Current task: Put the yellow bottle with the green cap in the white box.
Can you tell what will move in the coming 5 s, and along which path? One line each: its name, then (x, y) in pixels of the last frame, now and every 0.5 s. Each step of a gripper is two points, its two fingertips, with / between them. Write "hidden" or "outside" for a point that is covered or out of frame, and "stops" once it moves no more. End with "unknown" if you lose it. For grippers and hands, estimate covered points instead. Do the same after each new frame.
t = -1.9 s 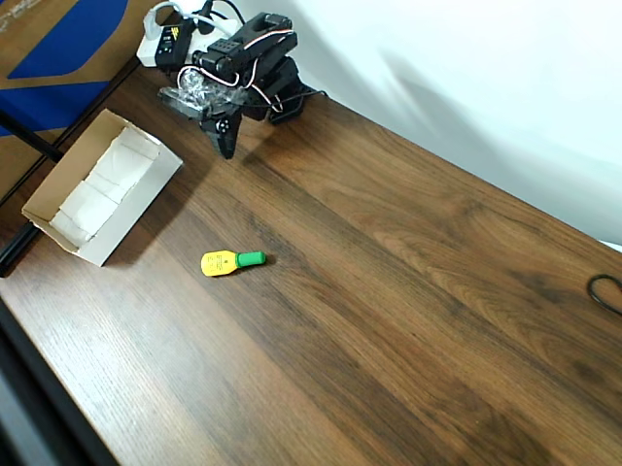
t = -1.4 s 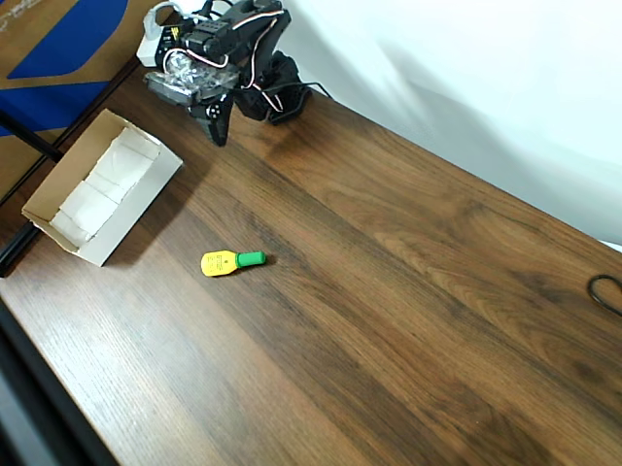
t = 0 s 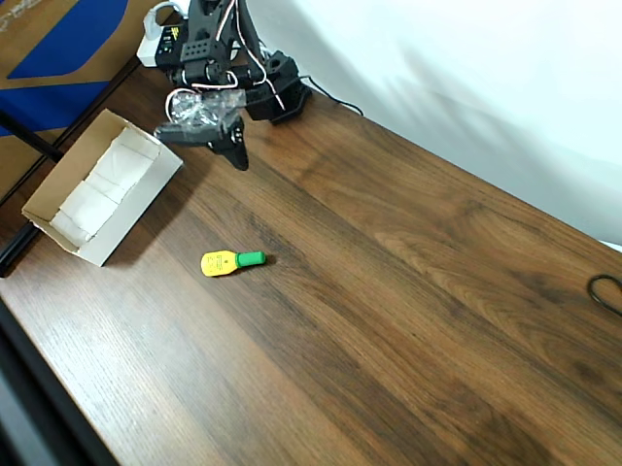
yellow bottle with green cap: (230, 262) (230, 262) (230, 262) (230, 262) (230, 262) (230, 262) (230, 262) (230, 262) (230, 262) (227, 258) (219, 249)
gripper: (220, 201)/(220, 201) (238, 204)/(238, 204) (214, 211)/(214, 211) (206, 222)/(206, 222) (186, 249)/(186, 249) (205, 276)/(226, 276) (221, 285)/(250, 283) (212, 286)/(242, 285) (214, 288)/(245, 287) (219, 293)/(246, 292) (215, 290)/(224, 290)

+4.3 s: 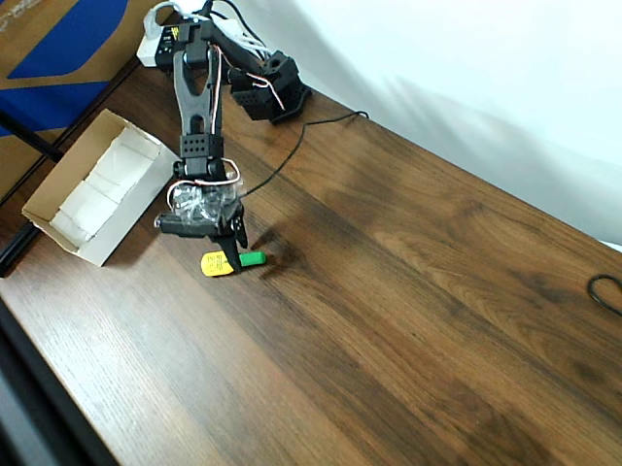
yellow bottle with green cap: (230, 262) (222, 253) (204, 236) (147, 188) (111, 154) (93, 137) (90, 164) (86, 169) (87, 167) (97, 184) (107, 201)
gripper: (216, 290)/(246, 288) (220, 291)/(228, 291) (188, 276)/(196, 277) (105, 204)/(112, 207) (61, 164)/(64, 168) (34, 131)/(34, 137) (18, 168)/(19, 174) (29, 193)/(31, 199) (14, 156)/(15, 162) (20, 161)/(23, 173) (71, 157)/(71, 157)

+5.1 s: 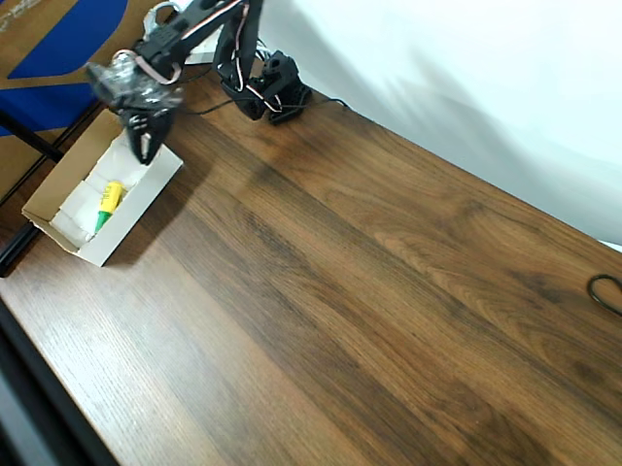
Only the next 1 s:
gripper: (83, 155)/(83, 155) (135, 156)/(135, 156) (188, 170)/(188, 170)

